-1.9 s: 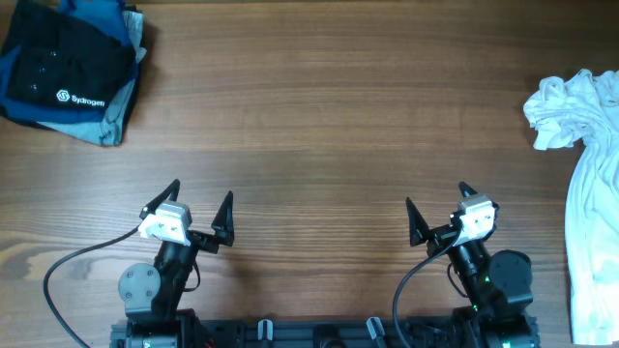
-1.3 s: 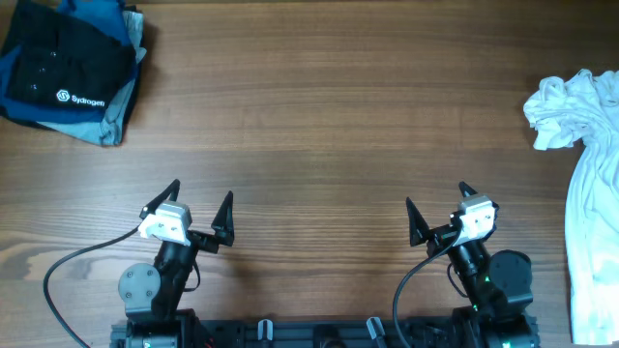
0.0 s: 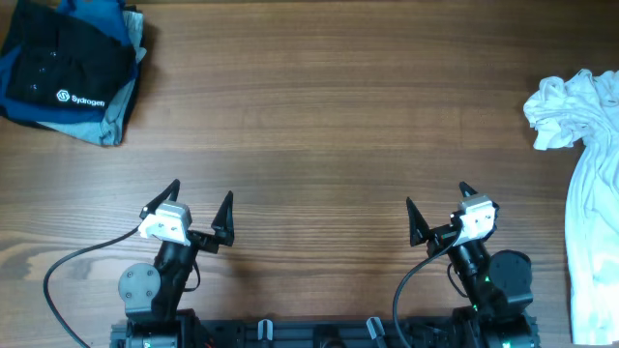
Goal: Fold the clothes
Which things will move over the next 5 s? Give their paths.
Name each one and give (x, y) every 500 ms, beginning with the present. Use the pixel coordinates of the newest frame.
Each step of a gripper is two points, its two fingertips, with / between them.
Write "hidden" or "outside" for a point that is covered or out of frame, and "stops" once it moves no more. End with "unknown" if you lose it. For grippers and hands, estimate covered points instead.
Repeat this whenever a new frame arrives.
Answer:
robot's right gripper: (409, 200)/(458, 184) (409, 200)/(458, 184) (409, 200)/(458, 184) (404, 201)/(449, 184) (403, 201)/(448, 183) (398, 158)/(445, 151) (436, 142)/(485, 151) (468, 142)/(514, 163) (476, 139)/(524, 161) (512, 116)/(557, 144) (527, 94)/(570, 121)

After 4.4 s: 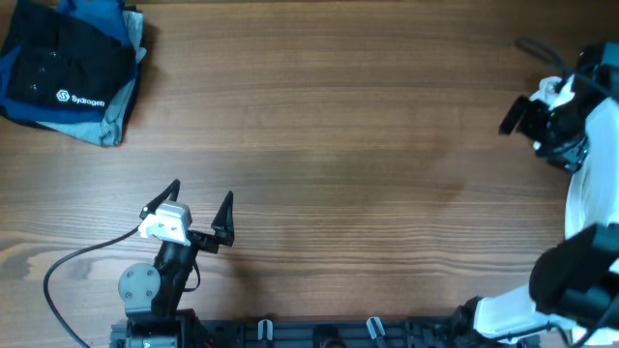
white t-shirt: (594, 193) (594, 193) (594, 193) (594, 193) (594, 193) (592, 193) (583, 188) (558, 180) (504, 171) (452, 171) (428, 181)
robot's right gripper: (504, 129)/(548, 156) (529, 83)/(574, 110) (555, 114)/(592, 146) (533, 113)/(568, 140) (533, 123)/(551, 136) (542, 127)/(542, 127) (480, 112)/(480, 112) (410, 114)/(410, 114) (340, 111)/(340, 111) (252, 182)/(252, 181) (238, 189)/(272, 160)

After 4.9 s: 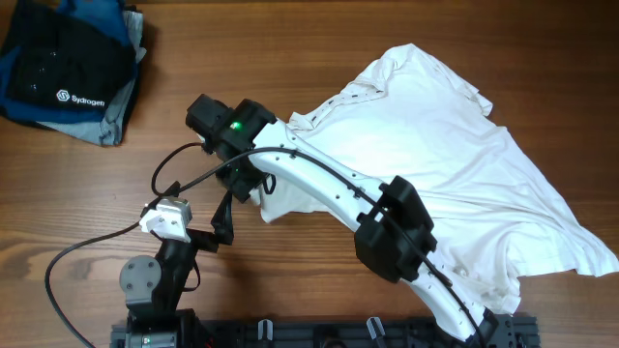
robot's left gripper: (179, 184)/(227, 192) (170, 185)/(219, 189) (167, 186)/(216, 188) (167, 186)/(216, 188) (168, 185)/(217, 187) (131, 156)/(187, 151) (164, 118)/(210, 110) (182, 135)/(224, 125) (218, 151)/(258, 144) (247, 153)/(288, 153) (249, 185)/(284, 181)
robot's right gripper: (239, 193)/(259, 174) (314, 117)/(356, 111) (397, 93)/(439, 103) (408, 82)/(453, 94) (408, 87)/(453, 98) (413, 83)/(460, 95) (417, 85)/(466, 97) (437, 82)/(487, 96) (467, 74)/(518, 94) (462, 80)/(513, 100) (460, 87)/(510, 106)

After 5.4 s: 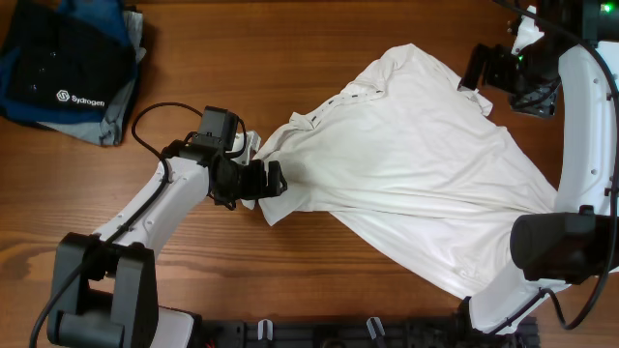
white t-shirt: (428, 181) (428, 181) (428, 181) (428, 181) (428, 181) (419, 180) (396, 178) (374, 175) (360, 174) stops
robot's left gripper: (245, 193)/(285, 188) (244, 198)/(284, 192) (236, 207)/(278, 200) (234, 193)/(276, 187) (250, 200)/(267, 198) (261, 185)/(261, 185) (239, 176)/(239, 176) (190, 172)/(190, 172) stops
robot's right gripper: (460, 87)/(510, 106) (460, 84)/(510, 103) (460, 84)/(510, 103) (457, 84)/(506, 103) (457, 84)/(506, 103) (457, 86)/(506, 104) (456, 87)/(505, 105) (454, 87)/(503, 105) (412, 139)/(448, 151) (404, 182)/(405, 182) (401, 192)/(401, 192)

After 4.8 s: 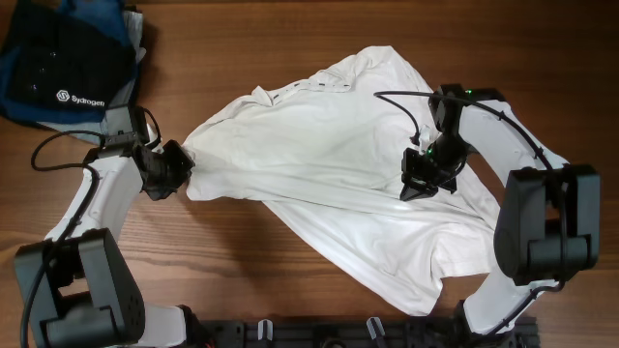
white t-shirt: (360, 174) (360, 174) (360, 174) (363, 175) (365, 174) (375, 171) (380, 168) (380, 168) (380, 167) (381, 160) (381, 155)
robot's right gripper: (403, 198)/(403, 198) (407, 179)/(407, 179) (425, 186)/(425, 186) (440, 195)/(440, 195) (439, 185)/(439, 186) (458, 147)/(458, 147) (494, 88)/(495, 88) (427, 154)/(428, 155) (402, 196)/(402, 196) (398, 172)/(398, 172) (421, 131)/(421, 131)

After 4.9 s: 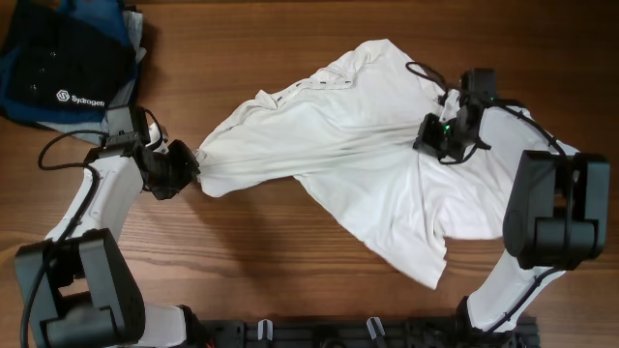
robot's right gripper: (417, 144)/(417, 144) (412, 102)/(412, 102) (418, 141)/(418, 141) (409, 212)/(409, 212) (419, 263)/(420, 263) (406, 270)/(406, 270) (389, 264)/(408, 274) (375, 257)/(415, 279) (386, 252)/(427, 272) (391, 253)/(436, 274) (391, 244)/(427, 265)

